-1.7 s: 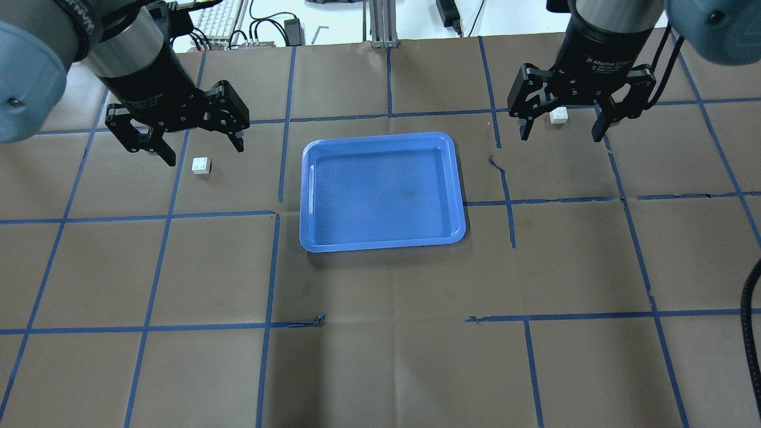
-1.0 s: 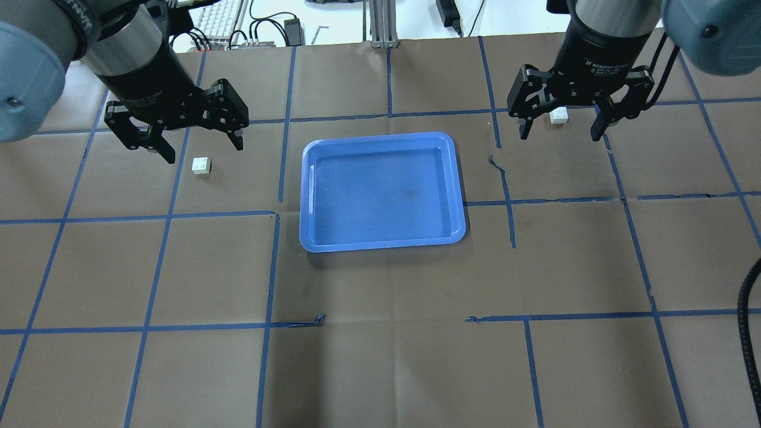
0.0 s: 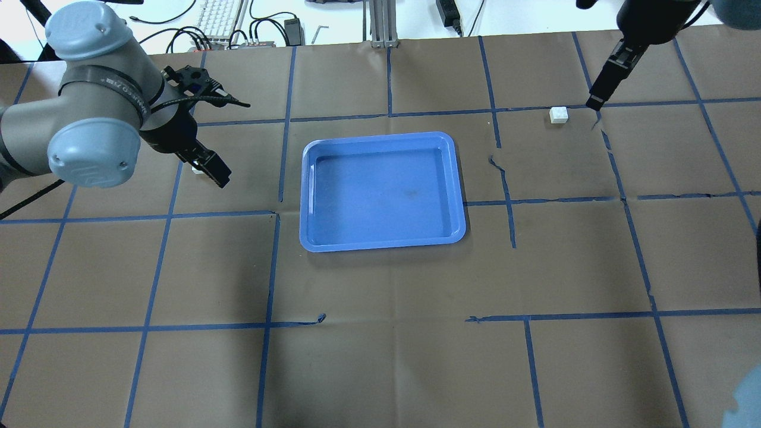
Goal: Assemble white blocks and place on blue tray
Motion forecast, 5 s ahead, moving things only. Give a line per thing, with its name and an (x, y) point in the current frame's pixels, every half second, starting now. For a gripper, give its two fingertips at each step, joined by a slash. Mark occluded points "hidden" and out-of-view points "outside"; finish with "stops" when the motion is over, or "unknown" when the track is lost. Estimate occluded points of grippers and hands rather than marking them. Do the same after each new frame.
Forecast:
small white block: (202, 165) (202, 165) (202, 165) (202, 165) (202, 165) (201, 165) (196, 158) (252, 152) (324, 166) (356, 180) (370, 189)
robot's left gripper: (189, 159)/(219, 184) (188, 152)/(192, 189) (184, 154)/(182, 189) (194, 150)/(193, 183) (201, 152)/(198, 184) (200, 160)/(198, 173) (198, 149)/(196, 162) (253, 144)/(252, 159) (321, 158)/(321, 172) (363, 178)/(363, 192) (367, 183)/(368, 197)
robot's right gripper: (596, 101)/(615, 66) (608, 68)/(600, 32) (597, 80)/(584, 48) (584, 108)/(573, 78) (574, 127)/(565, 99) (573, 130)/(564, 102) (568, 124)/(560, 97) (563, 122)/(558, 102) (561, 119)/(557, 106) (565, 106)/(562, 95) (552, 104)/(549, 92)

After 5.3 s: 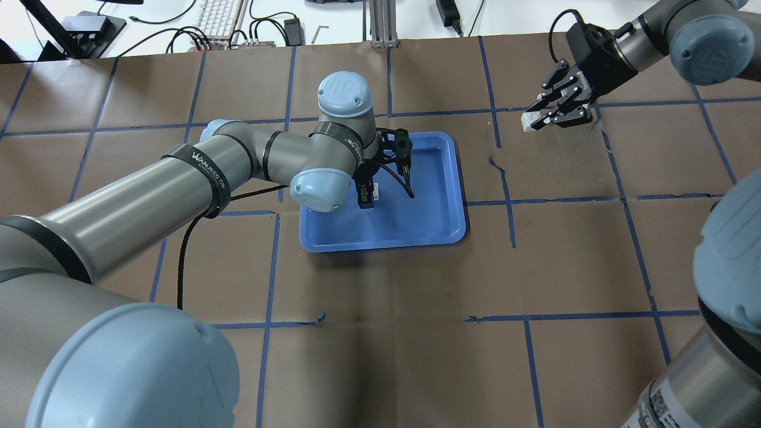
small white block: (530, 121) (494, 153) (425, 165) (398, 175) (389, 184) (387, 187) (385, 189) stops
robot's left gripper: (367, 182)/(368, 201) (345, 161)/(349, 193) (279, 152)/(288, 189) (233, 148)/(264, 183) (190, 141)/(247, 147) (175, 141)/(234, 138) (180, 125)/(238, 122) (182, 126)/(240, 122) (179, 120)/(238, 116) (174, 116)/(234, 112) (173, 116)/(234, 112)
robot's right gripper: (533, 127)/(529, 114) (483, 165)/(481, 150) (424, 172)/(424, 158) (394, 182)/(396, 169) (388, 192)/(389, 179) (386, 194)/(387, 181) (381, 198)/(382, 184) stops

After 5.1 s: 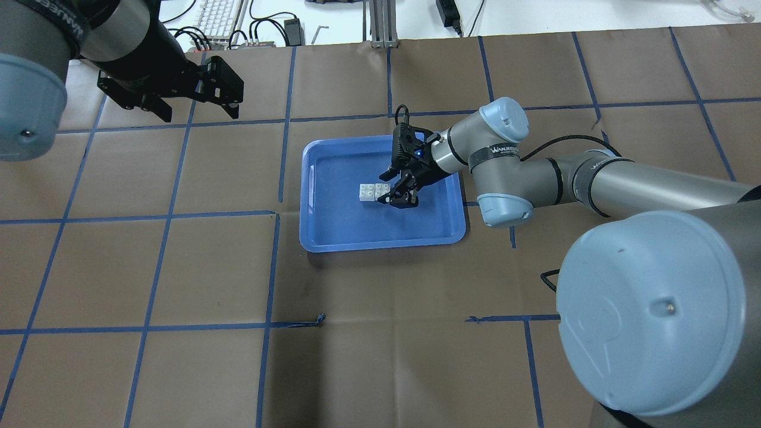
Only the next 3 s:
robot's right gripper: (381, 200)/(383, 180) (385, 187)/(394, 156) (408, 164)/(431, 138) (450, 155)/(487, 137) (507, 146)/(558, 134) (543, 137)/(604, 127) (541, 139)/(605, 131)

